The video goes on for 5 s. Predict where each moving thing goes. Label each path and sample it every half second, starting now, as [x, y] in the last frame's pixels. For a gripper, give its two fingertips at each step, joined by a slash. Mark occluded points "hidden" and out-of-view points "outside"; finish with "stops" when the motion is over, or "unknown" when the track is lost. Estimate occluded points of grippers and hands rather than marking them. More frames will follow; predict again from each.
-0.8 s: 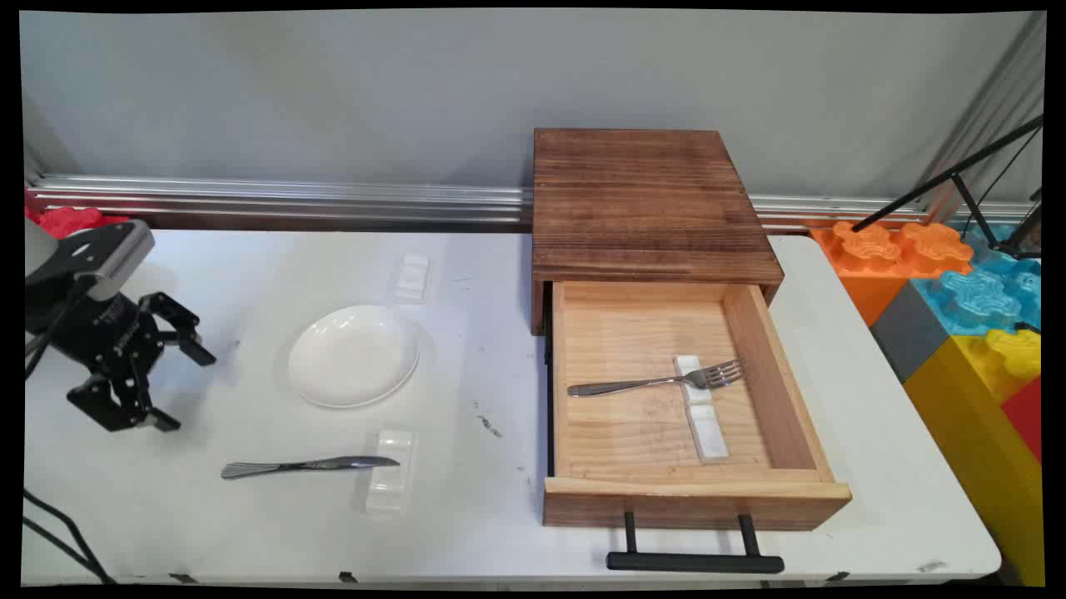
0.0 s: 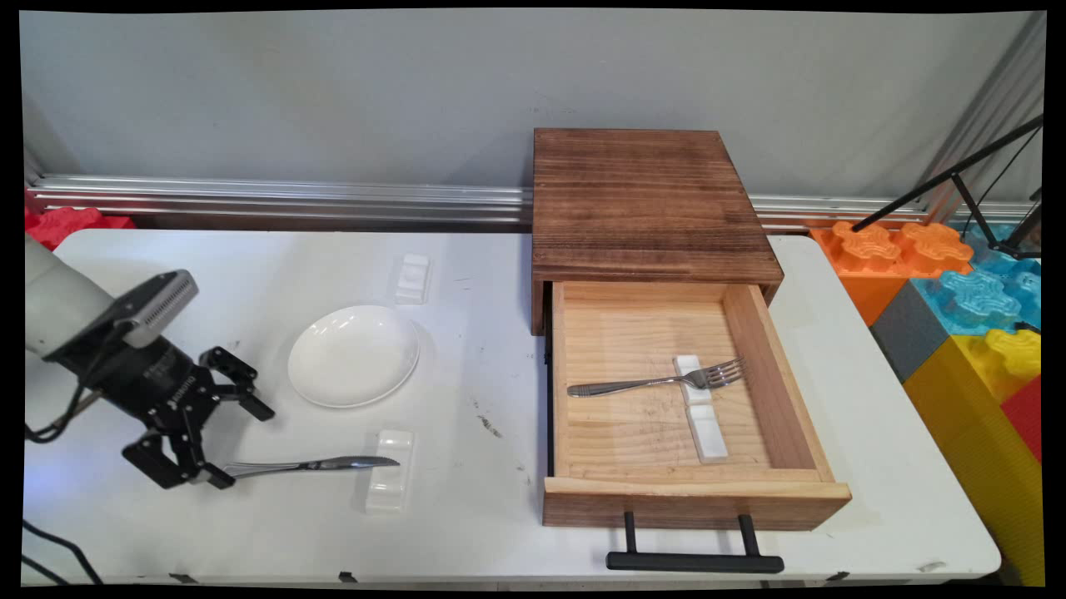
silver table knife: [310, 466] [310, 466] [310, 466] [310, 466] [309, 466] [307, 466] [316, 454] [329, 438] [353, 409] [393, 378] [449, 352]
black robot gripper: [230, 484]/[270, 416] [260, 495]/[296, 427] [276, 498]/[310, 431] [292, 493]/[318, 440] [309, 476]/[318, 458] [308, 474]/[315, 462] [317, 463]/[323, 451] [330, 445]/[336, 433] [354, 417]/[361, 404] [392, 386]/[398, 372] [445, 361]/[452, 346]

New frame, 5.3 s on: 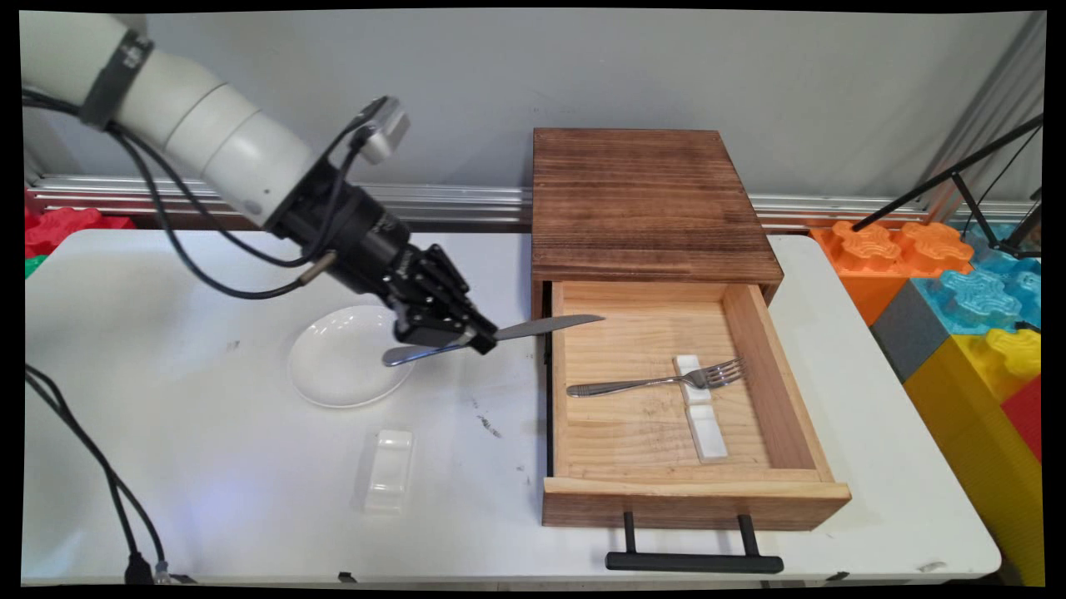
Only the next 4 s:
silver table knife: [491, 336] [550, 333] [610, 339] [650, 346] [681, 369] [687, 396] [685, 411] [681, 419] [677, 428]
black robot gripper: [488, 348]/[495, 333] [547, 345]/[552, 330] [611, 351]/[615, 336] [650, 357]/[652, 342] [683, 380]/[685, 366] [689, 406]/[690, 392] [685, 420]/[685, 408] [682, 429]/[682, 416] [678, 437]/[678, 425]

